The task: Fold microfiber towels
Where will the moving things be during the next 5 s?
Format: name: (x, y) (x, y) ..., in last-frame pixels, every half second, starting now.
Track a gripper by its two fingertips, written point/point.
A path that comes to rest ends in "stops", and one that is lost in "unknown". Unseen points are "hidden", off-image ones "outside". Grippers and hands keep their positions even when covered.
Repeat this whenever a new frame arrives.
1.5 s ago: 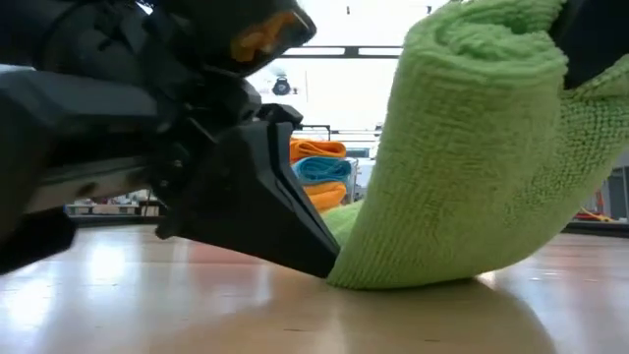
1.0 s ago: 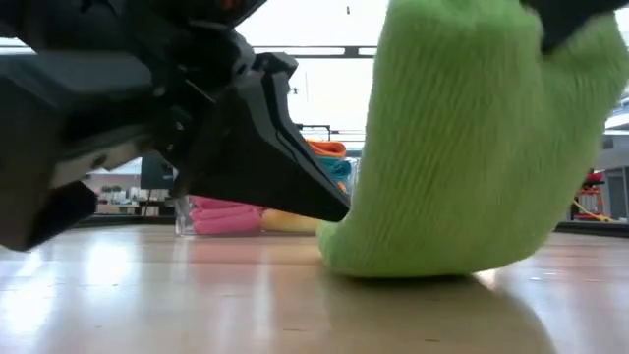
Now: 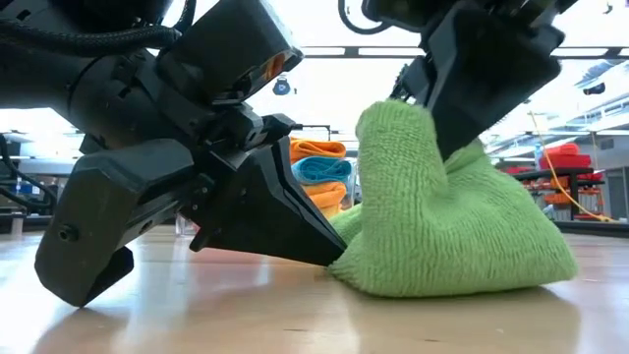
green microfiber towel: (442, 216) (424, 218) (406, 219) (394, 220) (391, 221) (388, 221) (388, 221) (392, 222) (397, 221) (396, 221) (388, 218)
robot's left gripper: (342, 261)/(342, 261) (349, 255)/(348, 256) (351, 252)/(351, 254) (349, 252)/(349, 256) (336, 159)/(335, 161) (340, 193)/(344, 198) (329, 208)/(332, 214) (332, 204)/(336, 210) (355, 148)/(360, 147) (350, 178)/(354, 180) (350, 227)/(353, 232)
robot's right gripper: (420, 166)/(418, 168) (395, 135)/(394, 137) (354, 151)/(354, 152) (339, 212)/(335, 214) (343, 226)/(334, 229) (346, 225)/(336, 228) (363, 160)/(352, 172) (376, 121)/(350, 153) (374, 180)/(362, 194) (405, 143)/(372, 147) (479, 196)/(408, 155)

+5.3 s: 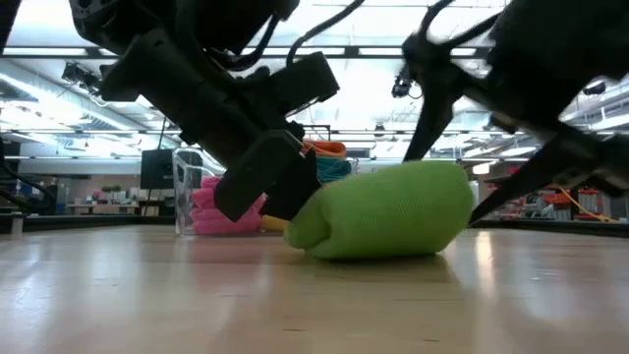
green microfiber towel: (383, 211) (380, 206) (378, 204) (383, 211) (386, 211) (386, 211) (388, 215) (394, 216) (403, 216) (394, 188) (380, 154)
robot's left gripper: (347, 231)/(349, 236) (345, 235)/(346, 238) (346, 235)/(347, 237) (356, 226)/(356, 227) (357, 224)/(358, 225) (351, 231)/(351, 232) (352, 230)/(352, 231) (361, 223)/(362, 224) (383, 223)/(384, 225) (362, 210)/(364, 214) (312, 187)/(312, 190)
robot's right gripper: (467, 222)/(403, 174) (452, 230)/(392, 191) (460, 130)/(380, 102) (427, 249)/(356, 186) (421, 224)/(355, 169) (408, 209)/(349, 156) (428, 253)/(356, 184) (450, 260)/(372, 187) (439, 258)/(373, 199) (423, 243)/(399, 223) (409, 185)/(402, 178)

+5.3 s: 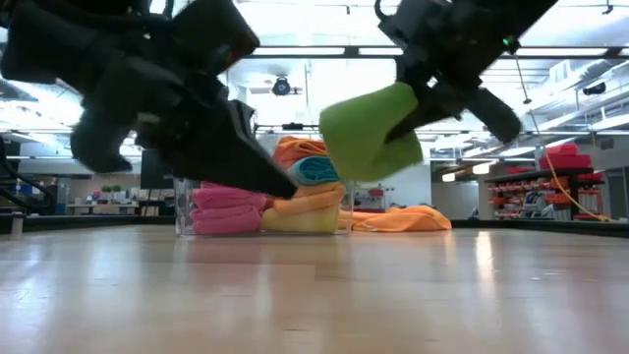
green microfiber towel: (371, 133) (306, 82) (283, 68) (262, 65) (233, 133) (231, 161) (231, 159) (236, 154) (251, 154) stops
clear plastic bin of folded towels: (267, 193) (267, 193) (267, 193) (267, 193) (267, 193) (274, 193) (278, 193) stops
robot's left gripper: (296, 193)/(296, 194) (245, 173)/(245, 173) (237, 147)/(236, 147) (232, 108)/(231, 108) (179, 102)/(178, 100) (191, 112)/(191, 111) (220, 139)/(221, 139) (233, 156)/(233, 156) (242, 148)/(243, 148) (248, 138)/(249, 138) (248, 138)/(248, 137)
robot's right gripper: (384, 140)/(380, 135) (319, 92)/(318, 88) (295, 71)/(295, 67) (270, 71)/(270, 67) (239, 129)/(237, 124) (240, 173)/(236, 165) (245, 164)/(235, 147) (249, 150)/(238, 134) (277, 108)/(265, 95) (278, 92)/(266, 88) (264, 115)/(246, 103)

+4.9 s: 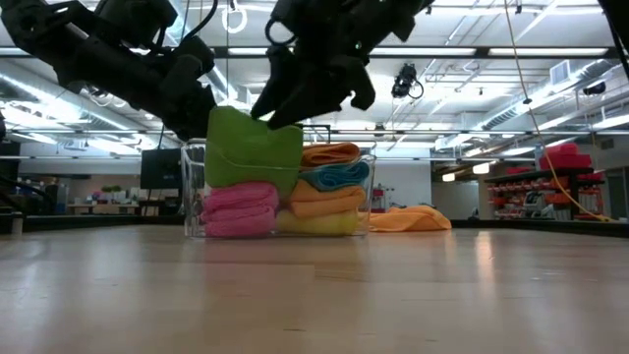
green microfiber towel: (253, 154) (252, 155) (250, 156) (250, 149) (250, 108) (250, 106) (248, 136) (250, 166) (249, 171) (251, 168) (256, 171)
robot's left gripper: (248, 138)/(248, 138) (248, 138)/(248, 137) (249, 135)/(249, 135) (249, 134)/(249, 133) (236, 63)/(236, 62) (231, 74)/(231, 73) (230, 71)/(230, 69) (231, 81)/(231, 80) (242, 147)/(242, 147) (244, 165)/(245, 165) (252, 149)/(253, 149)
robot's right gripper: (268, 124)/(252, 114) (261, 128)/(245, 109) (269, 158)/(253, 145) (258, 153)/(256, 152) (261, 103)/(261, 104) (261, 91)/(260, 93) (256, 115)/(256, 117) (259, 164)/(260, 166) (254, 161)/(258, 171) (276, 96)/(278, 113) (260, 127)/(261, 138)

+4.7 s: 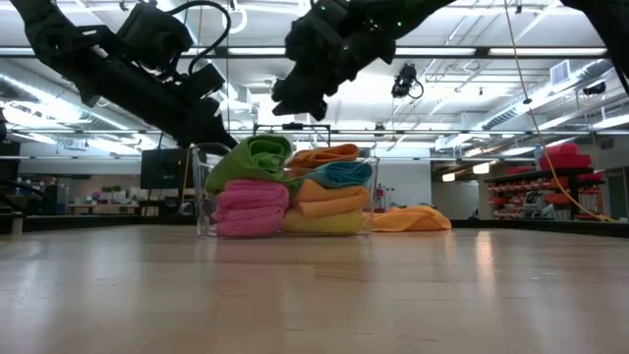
green microfiber towel: (252, 166) (258, 174) stops
orange microfiber towel with white tag: (398, 219) (398, 219) (398, 219) (398, 219) (398, 219) (400, 220) (415, 221) (437, 215) (450, 197) (349, 151) (328, 111)
robot's left gripper: (248, 158)/(249, 158) (254, 137)/(255, 137) (255, 132)/(255, 132) (255, 132)/(255, 132) (255, 130)/(255, 130) (253, 134)/(253, 134) (253, 134)/(253, 134) (257, 123)/(257, 123) (253, 73)/(252, 71) (216, 67)/(212, 62) (276, 102)/(267, 96)
robot's right gripper: (273, 97)/(273, 111) (264, 163)/(269, 169) (275, 174)/(282, 180) (272, 148)/(278, 155) (320, 121)/(322, 125) (396, 199)/(402, 198) (437, 236)/(442, 238) (456, 222)/(457, 224) (476, 163)/(469, 170) (355, 69)/(356, 77) (338, 17)/(340, 26)

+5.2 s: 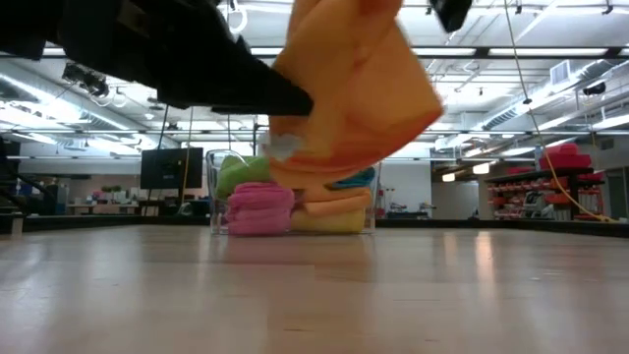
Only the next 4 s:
orange microfiber towel with white tag: (346, 90) (374, 87) (377, 104) (433, 162) (467, 197) (474, 196) (493, 196) (511, 195) (511, 195)
robot's left gripper: (307, 107)/(303, 103) (280, 165)/(275, 168) (287, 123)/(284, 126) (291, 120)/(291, 117) (296, 130)/(293, 126) (351, 182)/(356, 188) (363, 199)/(362, 199) (328, 182)/(322, 187) (330, 204)/(328, 221)
robot's right gripper: outside outside outside (491, 121)/(488, 132) (607, 169)/(609, 172) (526, 97)/(521, 110) (482, 7)/(473, 30) outside (381, 38)/(376, 60)

